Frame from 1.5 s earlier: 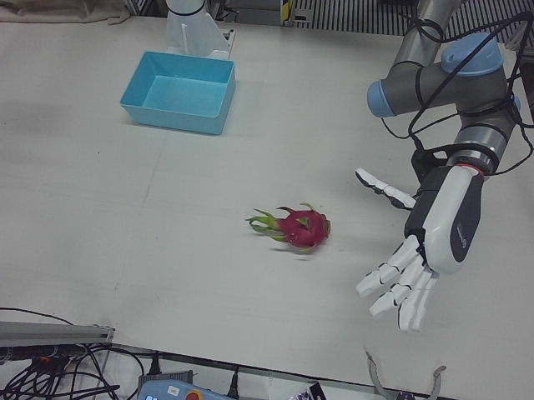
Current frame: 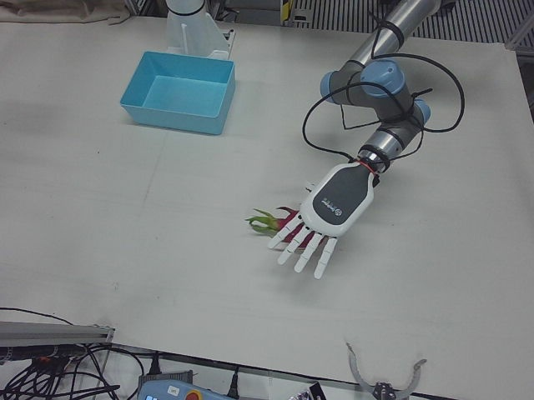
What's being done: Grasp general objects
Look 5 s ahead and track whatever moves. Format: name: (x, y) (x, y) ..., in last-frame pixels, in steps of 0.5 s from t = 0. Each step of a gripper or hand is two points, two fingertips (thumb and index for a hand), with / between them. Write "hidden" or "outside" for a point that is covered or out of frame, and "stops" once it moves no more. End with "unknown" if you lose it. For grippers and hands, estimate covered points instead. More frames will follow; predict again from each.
pink dragon fruit: (295, 227) (295, 227) (295, 227) (294, 226) (285, 218) (276, 209) (231, 175) (208, 140) (195, 105) (183, 71) (177, 63)
white five-fingered robot hand: (307, 185)/(270, 247) (310, 189)/(279, 249) (312, 194)/(288, 252) (313, 196)/(294, 253) (305, 188)/(288, 243) (296, 179)/(282, 234) (258, 154)/(234, 201) (237, 123)/(207, 169) (223, 91)/(189, 138) (209, 58)/(172, 107) (203, 52)/(167, 98)
gray two-fingered gripper: (346, 342)/(426, 360) (340, 340)/(420, 356) (334, 338)/(413, 352) (329, 336)/(408, 349) stops

